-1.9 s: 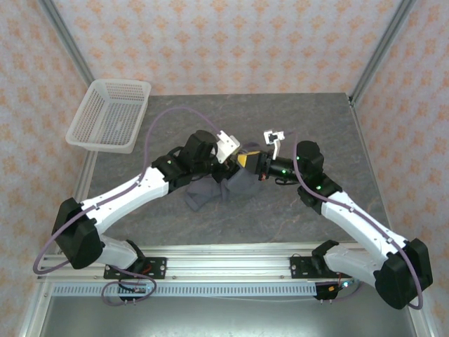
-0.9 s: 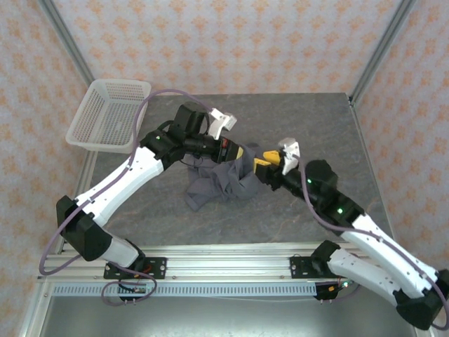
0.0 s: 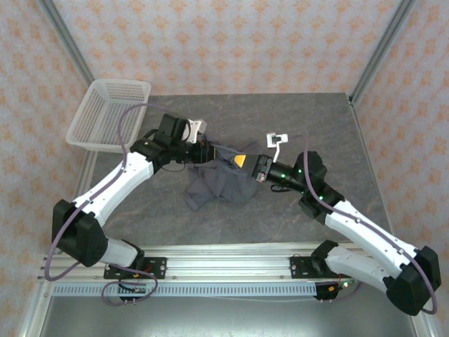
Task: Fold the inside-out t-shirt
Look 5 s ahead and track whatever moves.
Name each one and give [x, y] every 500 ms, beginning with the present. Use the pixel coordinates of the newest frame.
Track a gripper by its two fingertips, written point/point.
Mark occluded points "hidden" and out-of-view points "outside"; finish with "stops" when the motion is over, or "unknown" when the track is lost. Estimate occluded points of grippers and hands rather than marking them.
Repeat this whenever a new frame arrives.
robot's left gripper: [211, 153]/[214, 153] [211, 154]/[220, 167] [215, 140]/[226, 154] [236, 135]/[236, 135] [242, 141]/[242, 141] [245, 141]/[245, 141] [230, 135]/[230, 135] [227, 140]/[227, 140] [213, 143]/[223, 147] [228, 145]/[234, 154] [246, 151]/[246, 151]
robot's right gripper: [237, 158]/[237, 158] [238, 152]/[238, 152] [238, 155]/[238, 155] [241, 150]/[241, 150] [247, 166]/[261, 161] [239, 162]/[250, 155] [253, 155]/[253, 155] [241, 158]/[241, 158] [246, 151]/[246, 151] [246, 144]/[246, 144] [252, 142]/[252, 142]

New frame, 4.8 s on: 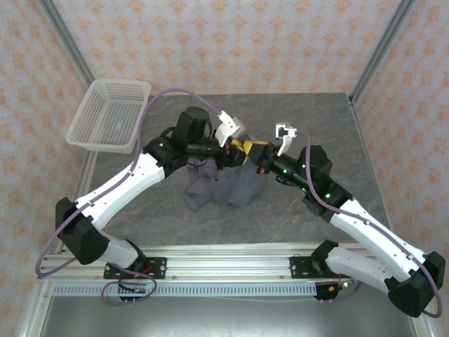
dark gray t-shirt: [227, 176] [216, 181] [205, 185] [204, 185] [209, 184] [219, 184] [224, 187] [222, 188] stops
robot's left gripper: [247, 149]/[250, 154] [218, 140]/[218, 140] [123, 166]/[143, 164] [250, 149]/[264, 155] [252, 161]/[252, 161] [220, 127]/[221, 127] [178, 188]/[190, 189] [185, 167]/[209, 170] [211, 168]/[229, 171] [208, 178]/[227, 183] [222, 178]/[229, 181]
robot's right gripper: [246, 143]/[246, 143] [247, 150]/[258, 149] [249, 149]/[264, 151] [283, 165]/[296, 174] [298, 167]/[309, 179] [295, 155]/[306, 165] [241, 166]/[254, 169] [235, 181]/[235, 181] [236, 176]/[236, 176] [237, 174]/[237, 174] [242, 170]/[242, 170]

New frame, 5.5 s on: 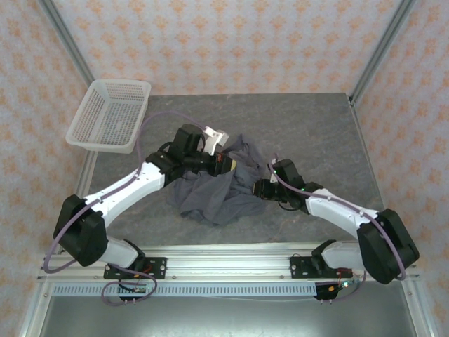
dark gray t-shirt: [220, 186] [219, 186] [217, 191] [216, 195] [217, 197] [217, 196] [217, 196] [220, 195] stops
robot's left gripper: [235, 164]/[235, 164] [238, 162]/[238, 162] [230, 160]/[230, 160] [203, 148]/[214, 150] [201, 155]/[211, 163] [223, 171]/[227, 175] [224, 165]/[227, 167] [227, 162]/[227, 162] [227, 155]/[230, 157] [237, 166]/[241, 169] [239, 169]/[241, 170]
robot's right gripper: [256, 188]/[261, 189] [241, 180]/[257, 170] [234, 173]/[234, 173] [227, 171]/[227, 171] [233, 162]/[233, 162] [234, 160]/[234, 160] [234, 160]/[234, 160] [244, 156]/[244, 156] [255, 164]/[255, 164] [254, 160]/[254, 160] [250, 160]/[250, 160]

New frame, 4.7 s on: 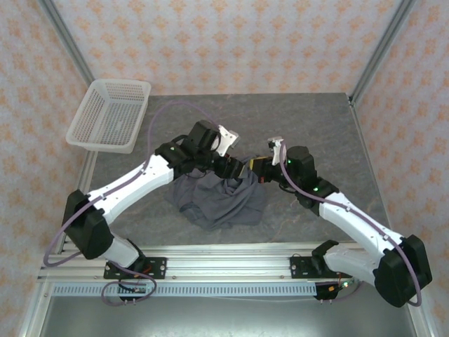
robot's left gripper: [232, 162]/[242, 168] [247, 165]/[247, 165] [252, 159]/[252, 159] [252, 159]/[252, 159] [251, 160]/[251, 160] [226, 150]/[235, 150] [209, 137]/[220, 142] [240, 151]/[249, 151] [247, 152]/[253, 152] [253, 148]/[253, 148] [252, 136]/[252, 136]
robot's right gripper: [252, 161]/[252, 161] [255, 158]/[257, 158] [262, 159]/[271, 158] [255, 176]/[262, 172] [252, 165]/[253, 165] [247, 165]/[247, 165] [248, 165]/[248, 165] [248, 167]/[248, 167] [248, 167]/[248, 167] [253, 172]/[253, 171] [261, 171]/[264, 169]

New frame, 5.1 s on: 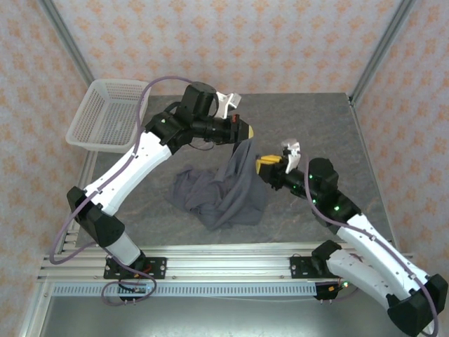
dark gray t-shirt: [224, 190] [221, 190] [221, 190] [223, 189] [224, 189] [225, 187] [230, 188] stops
robot's left gripper: [252, 134]/[252, 134] [249, 126]/[249, 126] [239, 122]/[239, 122] [208, 130]/[228, 132] [237, 150]/[239, 150] [219, 121]/[219, 121] [269, 124]/[271, 123] [217, 127]/[235, 128] [198, 175]/[217, 178] [210, 175]/[228, 178] [209, 175]/[228, 178]
robot's right gripper: [257, 162]/[262, 160] [225, 151]/[237, 149] [237, 148]/[237, 148] [252, 145]/[252, 145] [247, 148]/[247, 148] [266, 160]/[266, 160] [296, 171]/[299, 174] [276, 166]/[289, 172] [276, 164]/[292, 168] [272, 166]/[282, 172] [276, 168]/[284, 176]

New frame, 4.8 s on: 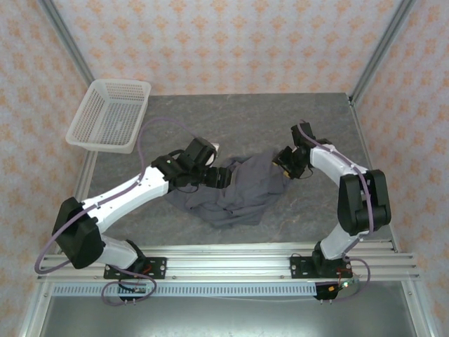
dark gray t-shirt: [232, 189] [233, 189] [234, 184] [236, 168] [248, 176] [249, 177] [239, 163] [222, 165] [234, 191] [237, 194] [238, 195]
robot's left gripper: [209, 174]/[228, 178] [209, 175]/[228, 178] [203, 169]/[222, 171] [162, 133]/[184, 126] [196, 141]/[214, 138] [229, 132]/[244, 131] [221, 118]/[221, 118] [151, 148]/[152, 148] [157, 162]/[174, 158] [192, 181]/[205, 182] [164, 192]/[167, 191]
robot's right gripper: [276, 164]/[284, 172] [274, 172]/[277, 175] [280, 138]/[280, 138] [259, 92]/[259, 92] [305, 210]/[305, 210] [303, 209]/[303, 209] [312, 185]/[312, 185] [327, 177]/[327, 177] [335, 183]/[335, 183] [325, 183]/[325, 183] [348, 182]/[348, 182]

